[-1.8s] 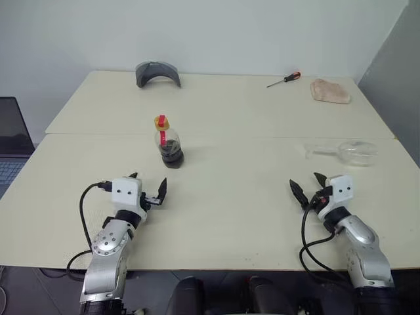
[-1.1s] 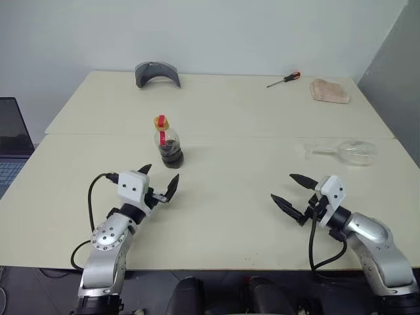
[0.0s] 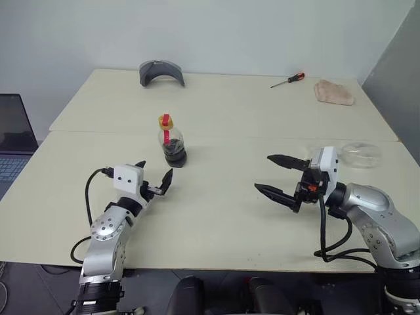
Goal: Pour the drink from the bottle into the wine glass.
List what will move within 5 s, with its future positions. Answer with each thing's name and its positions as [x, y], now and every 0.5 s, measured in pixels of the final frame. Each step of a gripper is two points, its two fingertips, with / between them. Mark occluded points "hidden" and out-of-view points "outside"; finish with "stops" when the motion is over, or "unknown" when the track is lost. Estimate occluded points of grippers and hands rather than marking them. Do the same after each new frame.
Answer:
plastic drink bottle: [172, 144] [172, 144] [172, 144] [172, 142] [179, 147] [230, 173] [237, 175] [242, 180] [248, 181] [255, 175] [256, 176]
yellow bottle cap with red tape: [165, 121] [165, 121] [165, 121] [165, 120] [175, 125] [236, 152] [243, 154] [248, 157] [254, 157] [262, 152] [262, 152]
left gripper: [146, 161]/[173, 168] [153, 151]/[179, 160] [160, 143]/[185, 154] [164, 140]/[188, 145] [171, 146]/[190, 151] [226, 169]/[241, 180] [233, 171]/[248, 182] [240, 174]/[254, 186] [249, 175]/[262, 188] [256, 171]/[269, 183] [256, 171]/[269, 184]
right gripper: [254, 184]/[267, 157] [248, 178]/[261, 150] [243, 173]/[257, 144] [238, 175]/[252, 146] [238, 177]/[253, 146] [234, 171]/[251, 142] [235, 161]/[246, 144] [238, 158]/[243, 147] [244, 163]/[249, 147] [249, 161]/[264, 136] [248, 156]/[272, 136]

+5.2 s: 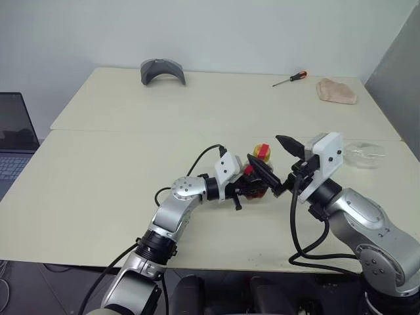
yellow bottle cap with red tape: [262, 152] [261, 157] [261, 161] [260, 162] [261, 161] [262, 161] [263, 161] [265, 160] stops
right gripper: [247, 154]/[276, 136] [258, 148]/[271, 139] [261, 153]/[272, 143] [248, 173]/[265, 153] [250, 163]/[263, 150] [251, 164]/[262, 152] [252, 161]/[268, 146] [252, 158]/[273, 139] [260, 160]/[283, 138] [265, 167]/[287, 145] [271, 174]/[291, 152]

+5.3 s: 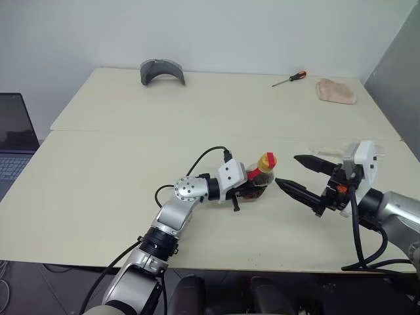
plastic drink bottle: [259, 179] [259, 179] [259, 178] [259, 179] [264, 183] [265, 183] [252, 172] [194, 140] [169, 135] [159, 133] [162, 133]
yellow bottle cap with red tape: [267, 161] [268, 161] [268, 158] [282, 147] [316, 179] [332, 209] [330, 215] stops
left gripper: [257, 173]/[268, 186] [257, 173]/[268, 186] [257, 173]/[268, 185] [257, 173]/[269, 186] [265, 178]/[275, 193] [266, 178]/[276, 193] [249, 167]/[262, 179] [186, 140]/[203, 146] [163, 134]/[182, 138] [150, 134]/[174, 138] [156, 151]/[182, 158]
right gripper: [274, 179]/[294, 157] [262, 168]/[277, 151] [258, 161]/[271, 150] [272, 149]/[286, 142] [306, 180]/[320, 175] [321, 208]/[339, 203] [302, 209]/[323, 196] [227, 182]/[241, 156] [208, 180]/[221, 153] [197, 176]/[211, 149] [227, 170]/[245, 152]

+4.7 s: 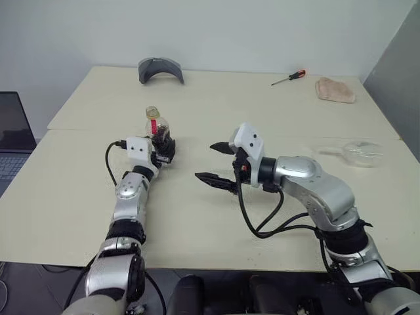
clear wine glass: [350, 154] [350, 154] [348, 153] [346, 152] [346, 152] [345, 150] [338, 125] [304, 131] [276, 141] [262, 148] [258, 148]
left gripper: [147, 135]/[175, 140] [161, 161]/[188, 171] [213, 155]/[230, 177] [236, 151]/[250, 178] [238, 152]/[251, 179] [239, 154]/[251, 181] [234, 155]/[247, 182] [219, 149]/[235, 174] [207, 141]/[224, 165] [202, 133]/[221, 158] [208, 134]/[225, 162]
right gripper: [195, 174]/[209, 146] [249, 168]/[268, 156] [298, 156]/[308, 146] [329, 157]/[331, 140] [324, 157]/[324, 138] [326, 153]/[326, 144] [312, 133]/[323, 130] [281, 143]/[294, 143] [255, 155]/[274, 154] [238, 169]/[264, 163] [240, 175]/[263, 164]

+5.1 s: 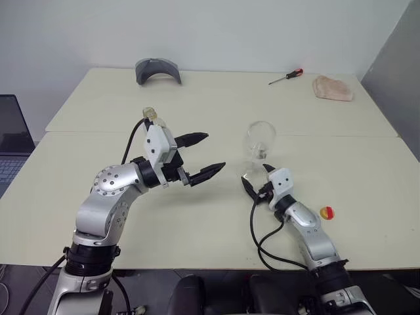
plastic drink bottle: [156, 134] [156, 134] [156, 134] [156, 134] [160, 133] [160, 133] [162, 133] [177, 125] [212, 104] [232, 102] [237, 98]
left gripper: [209, 135]/[226, 163] [206, 146]/[222, 175] [186, 153]/[206, 175] [157, 157]/[182, 171] [140, 144]/[168, 152] [144, 135]/[173, 144] [154, 129]/[182, 135] [169, 121]/[188, 125] [205, 99]/[220, 108] [223, 91]/[230, 109] [230, 83]/[232, 102]
right gripper: [241, 177]/[262, 164] [250, 196]/[268, 175] [245, 197]/[262, 172] [242, 198]/[257, 168] [241, 194]/[256, 163] [238, 193]/[252, 161] [237, 193]/[252, 161] [239, 187]/[257, 158] [252, 163]/[277, 140] [257, 151]/[286, 133] [254, 150]/[284, 133]

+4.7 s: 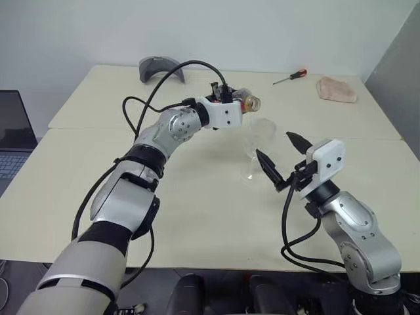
plastic drink bottle: [235, 100] [238, 96] [240, 93] [240, 90] [240, 90] [240, 88] [240, 84] [240, 81] [241, 85] [238, 91] [201, 118]
left gripper: [227, 87]/[231, 106] [232, 80]/[233, 100] [241, 78]/[232, 96] [246, 77]/[232, 93] [247, 77]/[232, 93] [248, 76]/[232, 91] [248, 72]/[232, 87] [249, 69]/[232, 85] [248, 73]/[234, 90] [235, 81]/[237, 97] [192, 114]/[208, 124]
right gripper: [256, 149]/[286, 132] [252, 151]/[282, 135] [251, 151]/[281, 135] [251, 152]/[281, 136] [254, 152]/[285, 135] [254, 151]/[286, 134] [254, 152]/[285, 134] [253, 154]/[284, 137] [253, 155]/[283, 137] [250, 164]/[277, 143] [239, 177]/[264, 152]

